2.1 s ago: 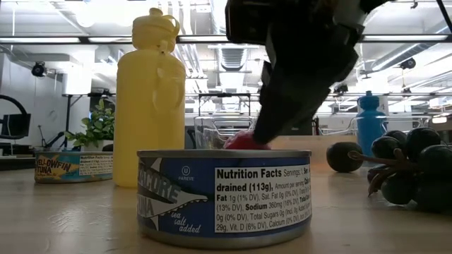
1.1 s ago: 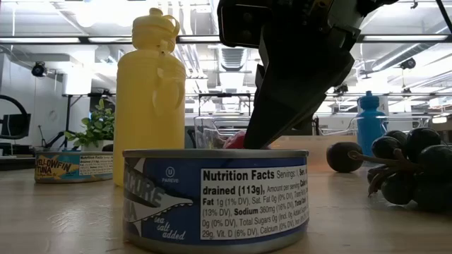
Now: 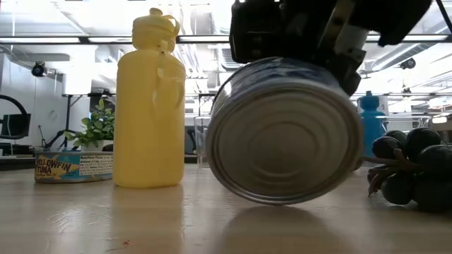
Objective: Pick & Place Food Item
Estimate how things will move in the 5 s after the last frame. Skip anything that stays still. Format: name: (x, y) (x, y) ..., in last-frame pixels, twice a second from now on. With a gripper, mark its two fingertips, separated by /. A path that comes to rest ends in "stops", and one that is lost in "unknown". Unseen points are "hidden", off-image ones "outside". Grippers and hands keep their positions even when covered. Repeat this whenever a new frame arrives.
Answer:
dark blue tuna can: (284, 132) (287, 140) (285, 140) (287, 140) stops
robot's right gripper: (270, 165)/(270, 165) (283, 178)/(283, 178) (281, 178)/(281, 178) (279, 152)/(279, 152) (275, 102)/(275, 102) (310, 50)/(310, 50) (329, 47)/(327, 49) (346, 34)/(323, 56) (337, 54)/(313, 74) (316, 26)/(300, 52) (338, 53)/(320, 69)

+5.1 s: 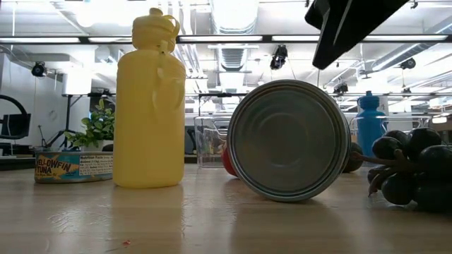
robot's left gripper: outside outside outside outside outside outside (296, 42)/(294, 22) (300, 85)/(298, 81) (299, 88)/(297, 87) (302, 58)/(300, 51) outside
robot's right gripper: (339, 48)/(320, 65) outside outside outside outside outside outside outside outside outside outside

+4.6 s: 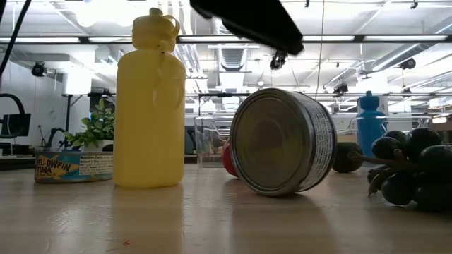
robot's left gripper: (299, 48)/(296, 39) outside outside outside outside outside outside outside (300, 21)/outside (314, 37)/outside (313, 85)/(281, 83)
robot's right gripper: outside outside outside/(374, 4) outside/(373, 13) outside/(374, 11) outside/(373, 12) outside/(373, 12) outside/(375, 10) stops

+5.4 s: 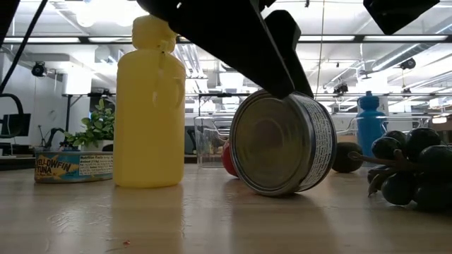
dark blue tuna can: (283, 142) (283, 142) (281, 142) (275, 142) (277, 119) (277, 44) (247, 30) (235, 52) (230, 74) (232, 95) (231, 102)
robot's left gripper: (308, 101)/(284, 97) (306, 118)/(292, 119) (303, 121)/(292, 127) (298, 124)/(291, 128) (304, 118)/(298, 122) (295, 30)/(292, 26) (255, 6)/(257, 6) (242, 45)/(246, 46) (236, 64)/(241, 66) (232, 87)/(240, 87) (228, 98)/(237, 97)
robot's right gripper: outside/(377, 8) outside/(375, 10) outside/(375, 9) outside/(377, 8) outside/(375, 10) outside/(376, 9) outside/(377, 9) (363, 6)/(354, 15) (332, 12)/(332, 16) stops

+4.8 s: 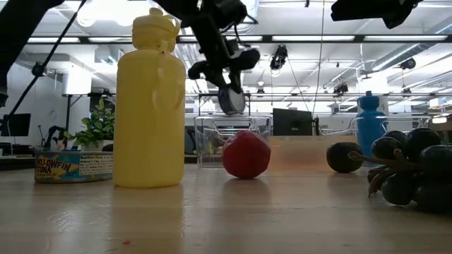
dark blue tuna can: (232, 99) (230, 106) (226, 120) (223, 131) (220, 140) (218, 145) stops
robot's left gripper: (230, 92)/(239, 91) (227, 100)/(236, 98) (223, 113)/(232, 112) (219, 124)/(228, 123) (219, 133)/(228, 132) (215, 138)/(225, 138) (214, 138)/(226, 137) (213, 135)/(227, 135) (216, 99)/(229, 97) (229, 35)/(240, 32) (220, 12)/(228, 5)

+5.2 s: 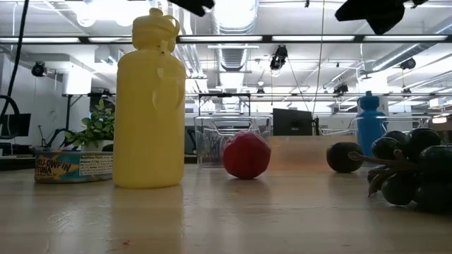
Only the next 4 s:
robot's left gripper: (204, 13)/(212, 6) (166, 3)/outside (160, 9)/outside stops
robot's right gripper: (338, 17)/(338, 17) (365, 15)/(365, 15) (359, 43)/(359, 43) (367, 46)/(357, 54) (357, 60)/(340, 73) (347, 105)/(348, 111) (340, 138)/(349, 138) (340, 162)/(347, 156) (343, 167)/(345, 163)

